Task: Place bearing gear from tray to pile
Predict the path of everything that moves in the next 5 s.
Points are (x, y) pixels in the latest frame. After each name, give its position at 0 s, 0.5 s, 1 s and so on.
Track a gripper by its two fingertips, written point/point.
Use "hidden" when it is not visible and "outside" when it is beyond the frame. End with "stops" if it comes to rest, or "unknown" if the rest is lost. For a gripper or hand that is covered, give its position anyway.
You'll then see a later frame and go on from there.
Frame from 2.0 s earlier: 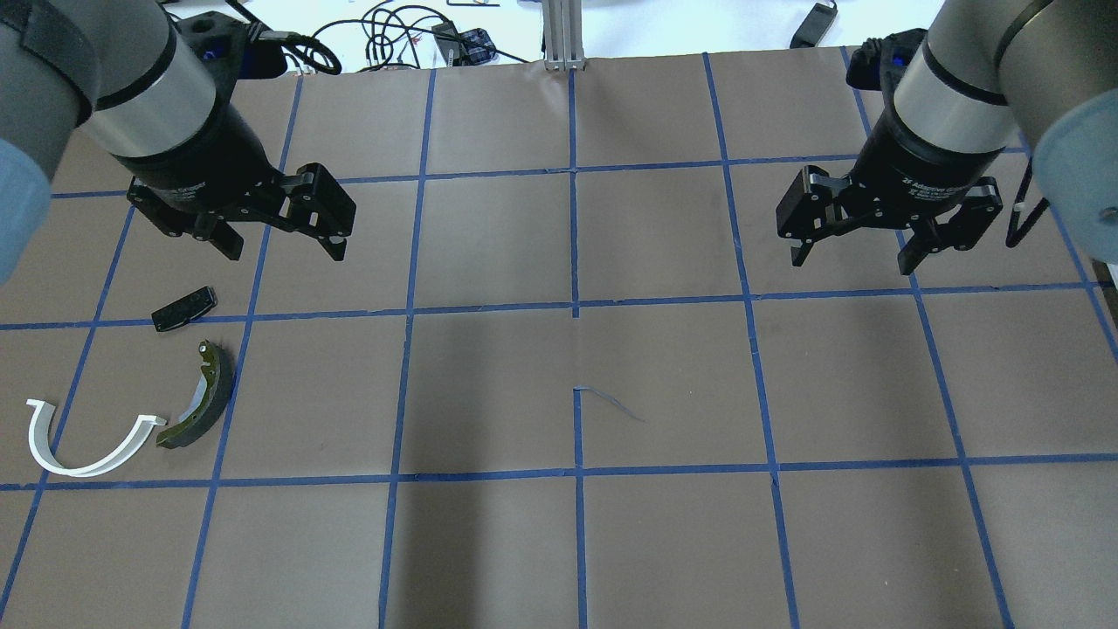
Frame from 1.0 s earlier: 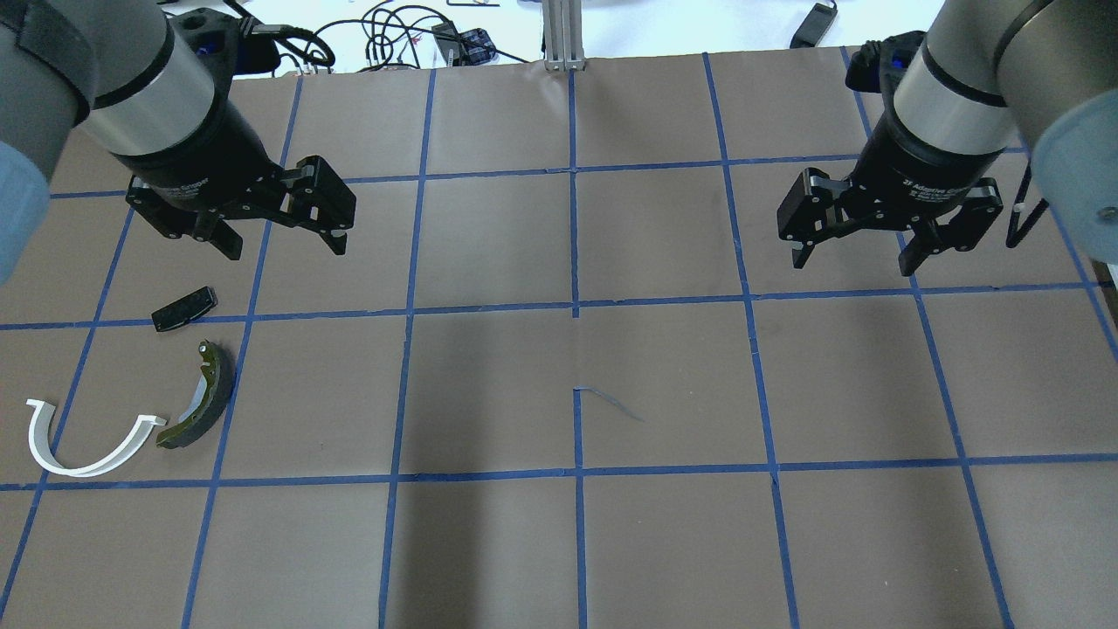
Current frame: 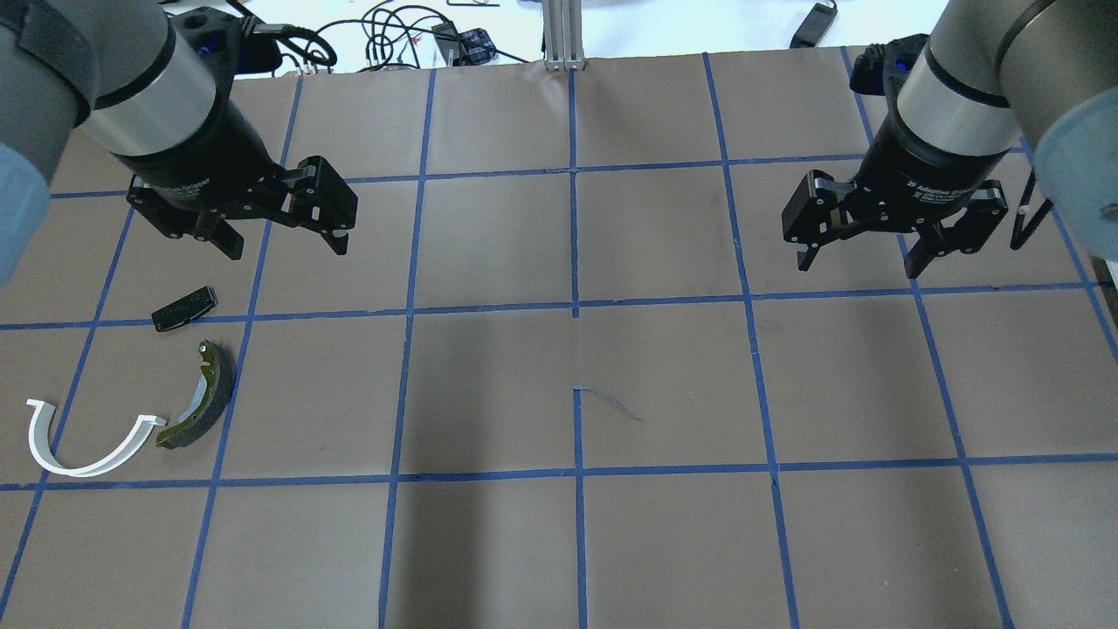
robot's right gripper: (809, 263)/(908, 271) (895, 258)/(998, 263) (998, 253)/(1094, 247) (1107, 247)/outside outside outside outside outside outside outside outside

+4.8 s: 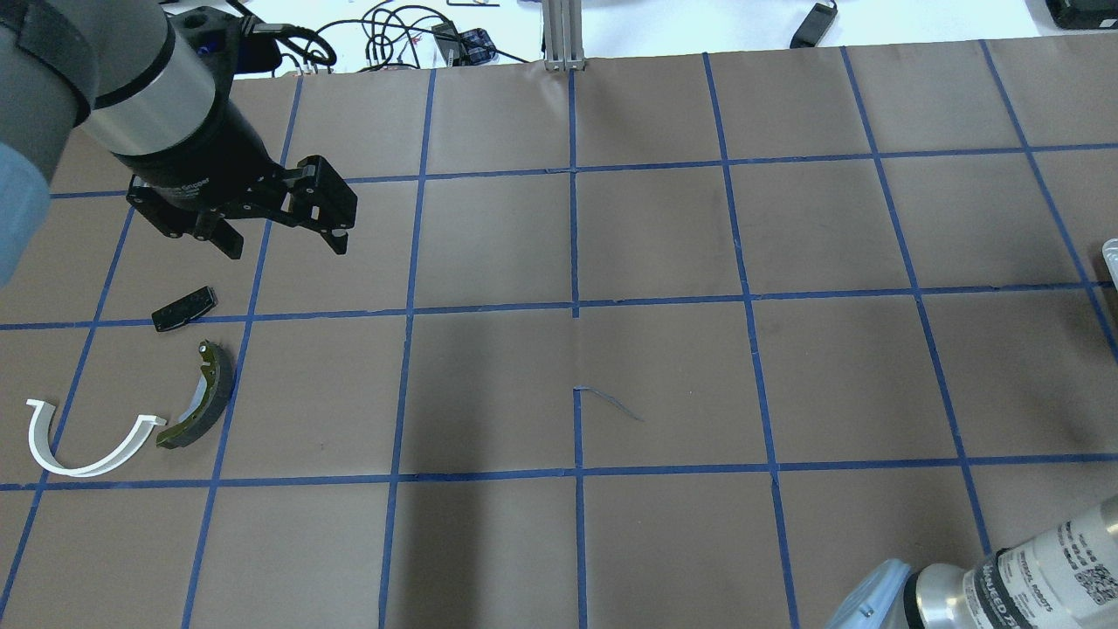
small black bearing gear: hidden hidden hidden hidden (880, 227) (732, 251) (593, 295) (540, 346) (535, 367) stops
robot's right gripper: outside outside outside (1105, 255)/outside (903, 225)/(919, 221) (709, 250)/(725, 248) (592, 294)/(608, 291) (534, 348)/(550, 346) (533, 366)/(550, 363) (547, 319)/(599, 312) (670, 247)/(736, 240)

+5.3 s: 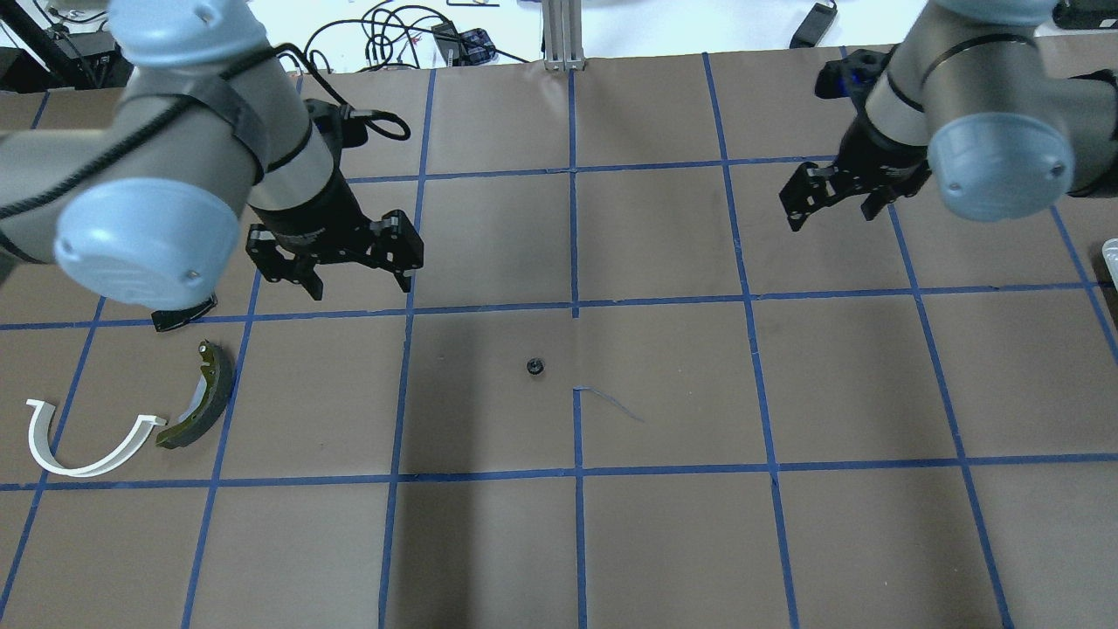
small black bearing gear: (535, 367) (535, 367) (535, 367) (535, 367) (533, 365) (528, 360) (488, 322) (365, 310) (237, 328) (162, 346) (139, 359)
robot's left gripper: (320, 284)/(401, 278) (423, 336)/(490, 328) (475, 359)/(537, 352) (490, 363)/(551, 353) (500, 362)/(550, 354) (518, 350)/(533, 348) (476, 309)/(492, 308) (353, 296)/(369, 295) (227, 314)/(243, 315) (146, 330)/(160, 333) (125, 342)/(139, 344)
robot's right gripper: (798, 225)/(866, 215) (1009, 241)/(1076, 220) outside outside outside outside outside outside outside outside outside

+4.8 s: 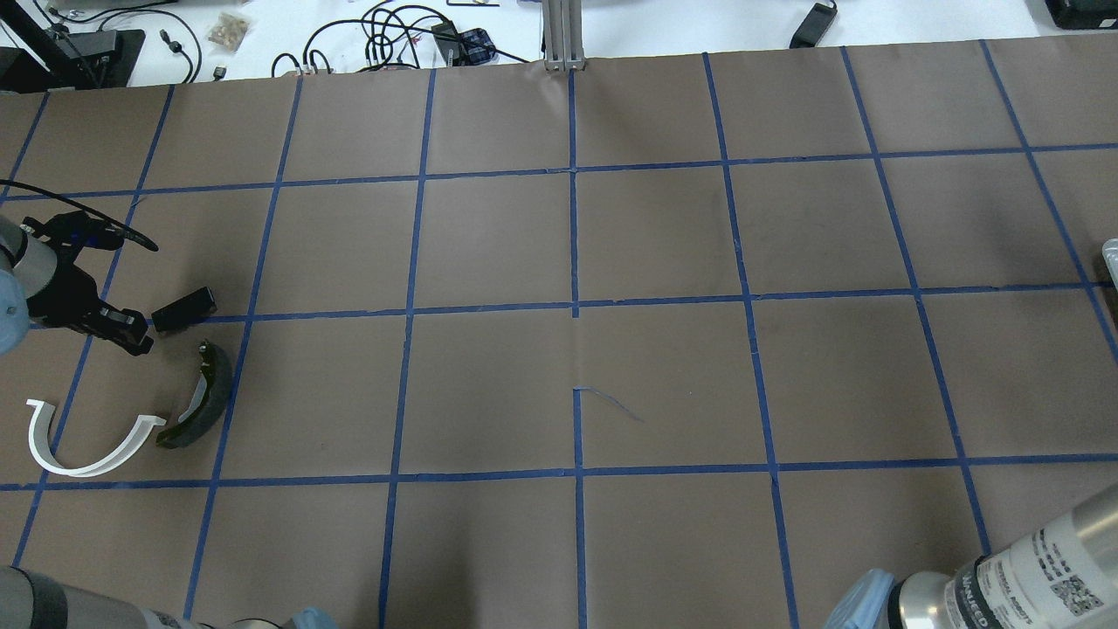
small black bearing gear: hidden (1016, 205) (805, 211) (705, 265) (604, 320) (537, 357) (530, 365) stops
robot's left gripper: (129, 335)/(142, 338) (123, 345)/(144, 349) (91, 320)/(144, 330) (96, 277)/(159, 283) (154, 254)/(234, 249) (263, 230)/(355, 228) (284, 213)/(376, 216) (285, 212)/(376, 215) (333, 246)/(414, 246) (412, 310)/(481, 307) (463, 361)/(527, 354)
robot's right gripper: outside (1024, 200)/(1040, 196) (790, 209)/(808, 208) (625, 258)/(643, 259) (552, 330)/(569, 331) (525, 363)/(542, 364) (515, 360)/(551, 362) (575, 301)/(641, 304) (686, 271)/(761, 275) (801, 262)/(888, 261) (831, 228)/(926, 225)

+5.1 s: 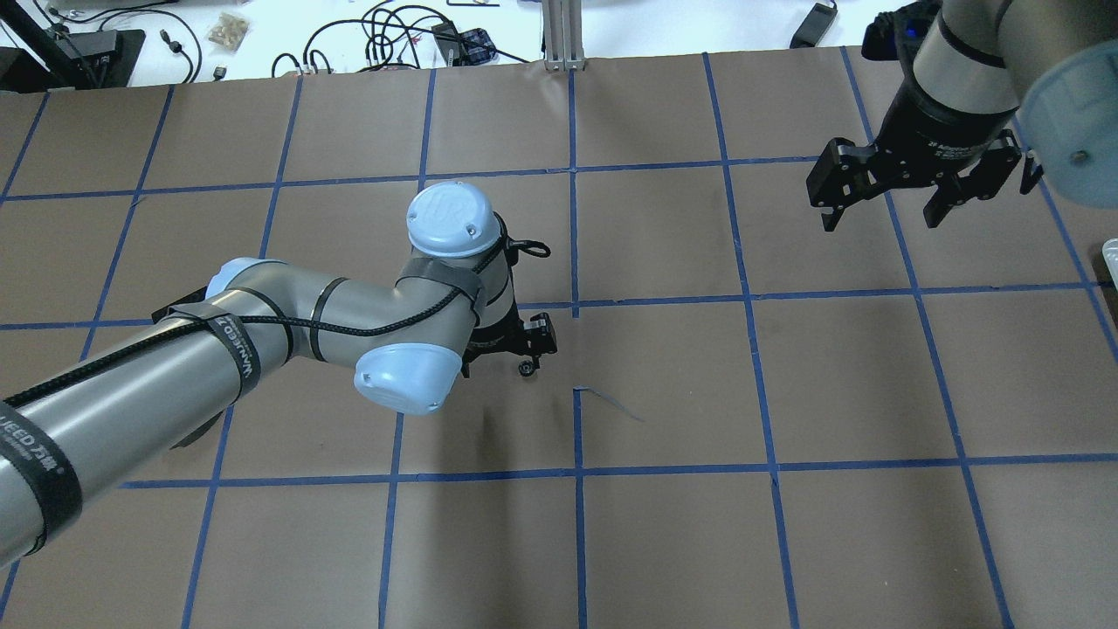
small black bearing gear: (526, 369) (526, 369) (526, 369) (526, 369) (520, 355) (431, 305) (312, 306) (189, 320) (108, 340) (111, 354) (115, 365)
robot's left gripper: (466, 362)/(530, 355) (483, 360)/(545, 351) (490, 361)/(543, 354) (512, 365)/(532, 362) (508, 346)/(528, 344) (426, 293)/(447, 292) (309, 281)/(330, 281) (169, 306)/(189, 308) (99, 327)/(117, 331) (103, 339)/(121, 343) (87, 328)/(137, 339)
robot's right gripper: (830, 225)/(924, 222) (793, 229)/(887, 225) (791, 233)/(885, 230) stops

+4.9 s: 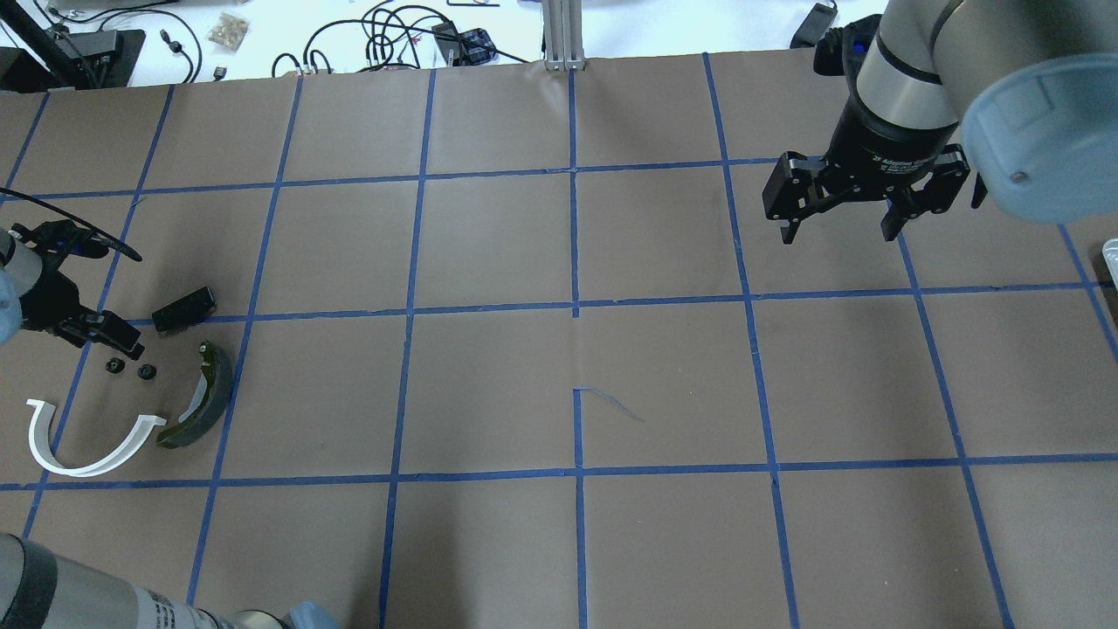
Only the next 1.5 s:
robot's left gripper: (90, 332)/(136, 343) (99, 278)/(160, 288) (169, 245)/(249, 242) (244, 224)/(337, 217)

